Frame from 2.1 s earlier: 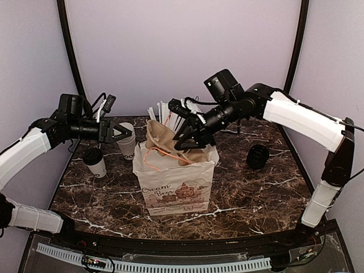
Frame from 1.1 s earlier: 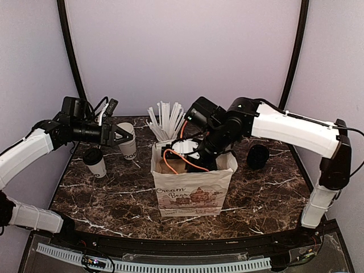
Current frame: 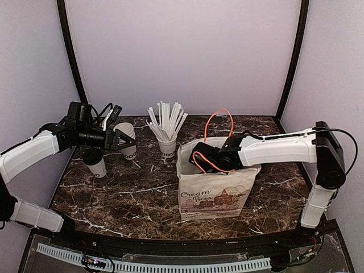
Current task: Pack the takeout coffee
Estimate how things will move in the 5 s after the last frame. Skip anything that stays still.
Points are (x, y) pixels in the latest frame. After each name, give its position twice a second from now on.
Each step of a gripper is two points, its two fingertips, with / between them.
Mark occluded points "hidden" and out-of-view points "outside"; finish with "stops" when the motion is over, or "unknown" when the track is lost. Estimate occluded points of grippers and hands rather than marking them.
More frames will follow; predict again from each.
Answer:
robot's left gripper: (130, 142)/(135, 143) (130, 144)/(136, 144) (130, 144)/(136, 144) (128, 130)/(134, 131) (104, 135)/(120, 135) (86, 146)/(103, 149) (85, 151)/(101, 154) (86, 155)/(100, 156) (92, 151)/(109, 153) (86, 152)/(105, 155) (87, 157)/(104, 159)
robot's right gripper: (208, 204)/(207, 196) (206, 206)/(205, 197) (199, 196)/(197, 179) (200, 169)/(199, 150) (220, 128)/(221, 110) (249, 109)/(250, 96) (246, 116)/(246, 104) (244, 117)/(245, 106) (243, 120)/(244, 109) (243, 122)/(244, 111) (242, 123)/(244, 112)

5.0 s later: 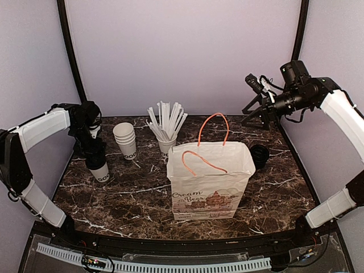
white paper bag with orange handles: (209, 181) (209, 181) (209, 181) (209, 181) (209, 181) (209, 181) (209, 181) (209, 181) (209, 181) (190, 177) (151, 172)
white coffee cup with black lid: (98, 168) (105, 164) (141, 153) hidden hidden hidden hidden hidden hidden hidden (197, 165)
robot's left gripper: (87, 157)/(104, 159) (94, 153)/(109, 155) (130, 140)/(145, 144) (172, 141)/(186, 147) (194, 148)/(207, 155) (200, 154)/(214, 162) (202, 145)/(219, 155) (178, 112)/(194, 128) (182, 135)/(191, 147) (181, 149)/(182, 149) (132, 149)/(132, 149)
robot's right gripper: (242, 123)/(244, 112) (242, 125)/(244, 113) (243, 123)/(247, 111) (248, 120)/(254, 110) (252, 121)/(258, 111) (251, 122)/(258, 112) (252, 121)/(259, 111) (253, 122)/(260, 111) (252, 123)/(258, 113) (251, 126)/(257, 117) (229, 145)/(233, 135)

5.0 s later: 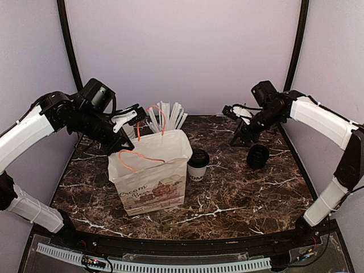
white paper bag with orange handles: (151, 172) (149, 172) (149, 172) (149, 172) (149, 172) (149, 172) (149, 172) (150, 172) (171, 169) (198, 169) (198, 169)
white coffee cup with black lid: (197, 165) (197, 165) (197, 165) (197, 165) (198, 165) (202, 161) (217, 136) (211, 106) (193, 100) (208, 96) (230, 110)
robot's left gripper: (133, 148)/(134, 148) (126, 144)/(133, 155) (123, 126)/(132, 138) (125, 131)/(134, 143) (126, 132)/(135, 143) (117, 125)/(127, 136) (87, 127)/(105, 129) (99, 180)/(114, 178) (129, 186)/(142, 184) (142, 156)/(156, 158) (173, 112)/(183, 118)
robot's right gripper: (231, 145)/(236, 134) (205, 152)/(208, 138) (198, 161)/(200, 145) (197, 164)/(198, 149) (196, 165)/(198, 150) (202, 161)/(204, 147) (222, 140)/(223, 123) (220, 107)/(224, 89) (207, 104)/(205, 83) (225, 100)/(222, 77) (245, 117)/(242, 91)

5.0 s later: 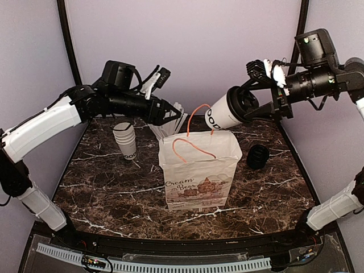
white paper bag with orange handles: (198, 169) (198, 169) (198, 172) (203, 181) (211, 200) (212, 202) (212, 202) (212, 201) (209, 196) (201, 189) (194, 183)
brown cardboard cup carrier: hidden hidden hidden (198, 189) (204, 195) (207, 197) (207, 197) (206, 196) hidden hidden hidden
white coffee cup with black lid: (230, 109) (220, 133) (211, 152) (216, 178) hidden (223, 188) (216, 191) (214, 188) hidden hidden hidden
robot's left gripper: (170, 110)/(180, 115) (188, 131)/(192, 134) (195, 137)/(196, 137) (192, 134)/(196, 140) (189, 138)/(195, 144) (192, 160)/(199, 165) (192, 163)/(198, 168) (191, 164)/(198, 169) (190, 168)/(196, 173) (188, 170)/(194, 175) (170, 158)/(176, 162)
robot's right gripper: (245, 116)/(242, 90) (233, 140)/(228, 114) (217, 158)/(211, 134) (229, 195)/(218, 172) (240, 202)/(228, 182) (236, 201)/(224, 181) (225, 202)/(214, 182) (224, 201)/(215, 182) (221, 200)/(212, 181) (216, 199)/(208, 179) (208, 191)/(200, 174)

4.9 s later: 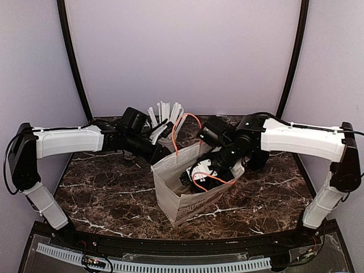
white paper bag with orange handles: (194, 183) (192, 185) (191, 187) (187, 185) (185, 181) (187, 181) (195, 182) (205, 185) (212, 190) stops
robot's left gripper: (171, 159)/(178, 163) (162, 157)/(169, 162) (159, 154)/(167, 159) (157, 153)/(165, 157) (156, 152)/(164, 157) (152, 149)/(160, 153) (150, 151)/(159, 155) (147, 144)/(156, 149) (140, 124)/(149, 128) (133, 116)/(142, 117) (139, 116)/(149, 113)
robot's right gripper: (209, 192)/(201, 174) (208, 195)/(199, 180) (204, 196)/(198, 180) (201, 197)/(196, 179) (198, 193)/(194, 176) (198, 191)/(195, 173) (206, 194)/(201, 170) (206, 176)/(201, 148) (216, 159)/(210, 127) (264, 117)/(269, 85) (267, 146)/(281, 135)

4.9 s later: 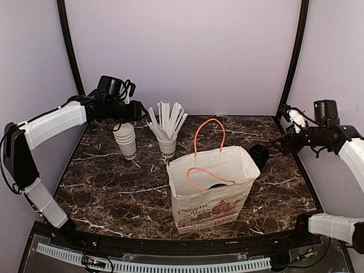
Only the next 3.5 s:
white paper-wrapped straw: (159, 131) (159, 131) (156, 129) (141, 99) (143, 92) (158, 130) (179, 169) (189, 185)
robot's left gripper: (138, 116)/(148, 114) (145, 109)/(152, 106) (150, 111)/(152, 111) (128, 75)/(129, 75) (124, 60)/(124, 60) (140, 93)/(140, 93) (188, 137)/(191, 145) (130, 87)/(148, 96)
robot's right gripper: (271, 143)/(286, 130) (268, 140)/(282, 132) (269, 140)/(282, 131) (268, 140)/(281, 132) (268, 141)/(280, 133) (268, 142)/(280, 133) (268, 142)/(280, 134) (274, 115)/(288, 110)

